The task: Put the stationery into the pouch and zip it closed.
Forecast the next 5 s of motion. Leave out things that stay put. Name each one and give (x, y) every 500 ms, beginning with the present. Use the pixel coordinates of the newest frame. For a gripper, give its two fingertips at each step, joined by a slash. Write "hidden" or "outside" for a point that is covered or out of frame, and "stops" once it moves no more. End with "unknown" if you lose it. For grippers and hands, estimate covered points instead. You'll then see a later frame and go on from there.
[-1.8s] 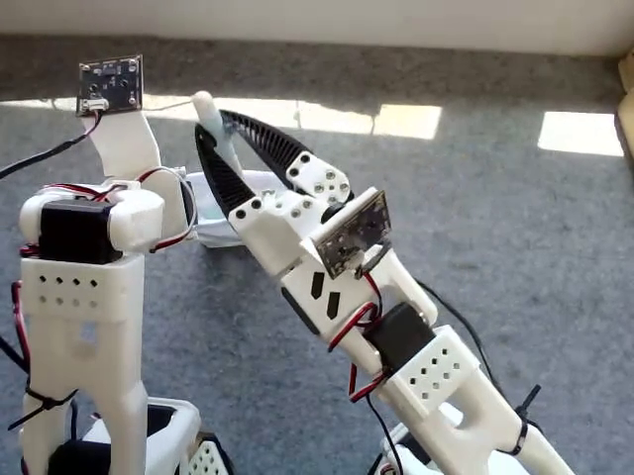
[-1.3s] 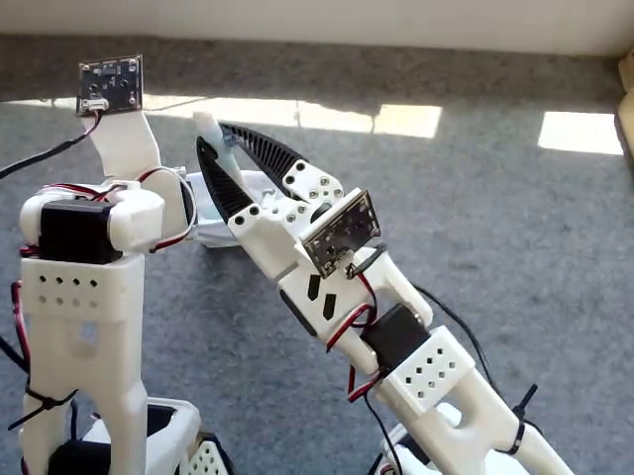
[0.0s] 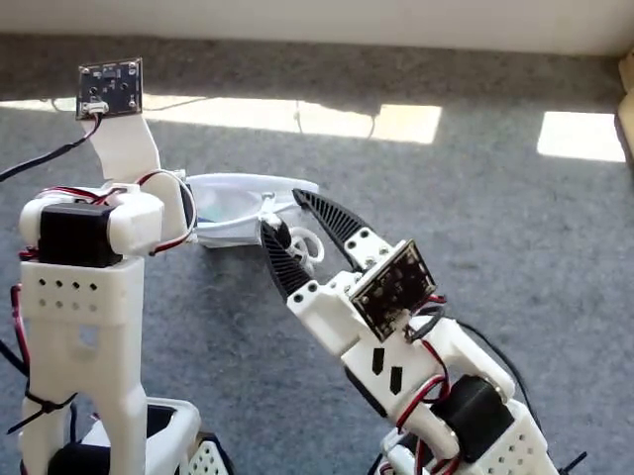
light blue and beige pen: hidden hidden hidden hidden hidden (253, 229) (279, 227) hidden hidden hidden hidden
translucent zipper pouch: (247, 210) (247, 210) (247, 210) (248, 211) (254, 217) (267, 220) (290, 223) (332, 239) (379, 257) (392, 258) (397, 254)
left gripper: (178, 208)/(186, 209) (178, 208)/(186, 209) (178, 208)/(186, 209) (180, 208)/(188, 209) (192, 209)/(201, 210) (224, 200)/(234, 202) (260, 188)/(269, 192) (313, 201)/(323, 207) (369, 219)/(381, 227) (359, 228)/(376, 266) (333, 235)/(355, 308)
right gripper: (263, 221)/(293, 191) (262, 247)/(286, 224) (259, 244)/(283, 219) (262, 245)/(283, 228) (280, 261)/(296, 252) (322, 274)/(337, 267) (342, 281)/(356, 274) (351, 294)/(366, 285) (358, 307)/(373, 297) (368, 303)/(383, 293) (377, 296)/(393, 286)

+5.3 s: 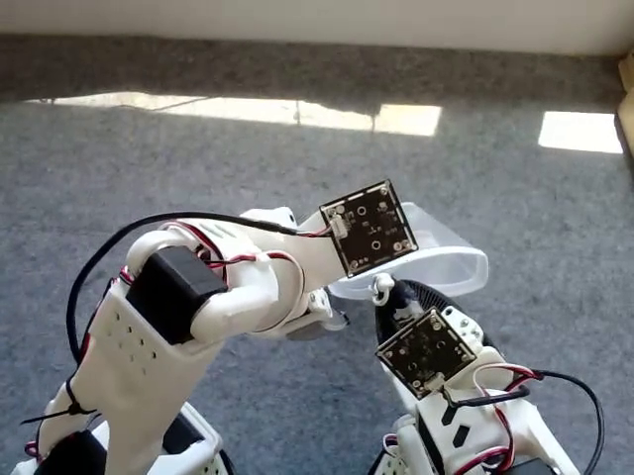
translucent zipper pouch: (398, 251) (398, 251) (398, 251) (397, 246) (393, 237) (383, 222) (378, 220) (366, 224) (337, 228) (296, 191) (256, 154)
left gripper: (323, 237)/(349, 320) (300, 256)/(334, 328) (335, 248)/(363, 310) (350, 258)/(364, 284) (354, 259)/(362, 269) (338, 246)/(345, 253) (331, 240)/(338, 247) (311, 239)/(318, 246) (276, 236)/(283, 241) (248, 209)/(256, 214) (220, 182)/(228, 186)
right gripper: (379, 290)/(395, 280) (379, 290)/(395, 280) (379, 290)/(395, 280) (381, 288)/(397, 279) (402, 262)/(418, 256) (435, 230)/(457, 224) (474, 212)/(499, 206) (492, 210)/(526, 202) (474, 207)/(506, 198) (458, 214)/(523, 207) (442, 221)/(539, 217)

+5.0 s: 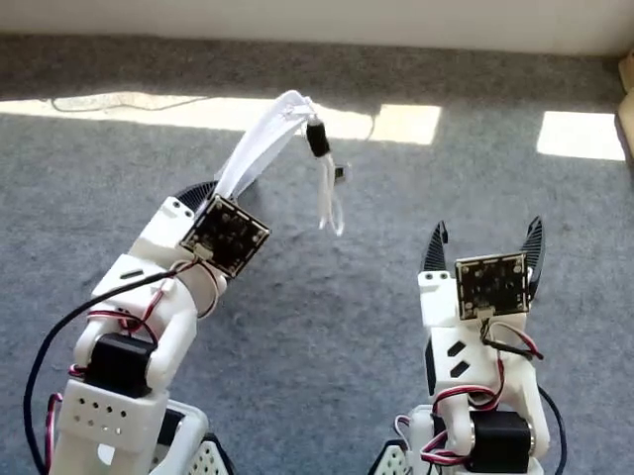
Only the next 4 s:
light blue and beige pen: hidden (248, 232) (254, 280) stops
translucent zipper pouch: (256, 154) (277, 217) (294, 267) stops
left gripper: (220, 182)/(228, 186) (271, 233)/(279, 238) (271, 229)/(316, 263) (224, 237)/(245, 250) (202, 254)/(209, 254) (215, 277)/(222, 278) (214, 283)/(220, 284) (212, 296)/(219, 298) (212, 296)/(219, 298)
right gripper: (442, 221)/(539, 217) (442, 221)/(539, 217) (442, 221)/(533, 215) (426, 248)/(468, 244) (412, 275)/(424, 273) (402, 299)/(415, 297) (404, 304)/(417, 300) stops

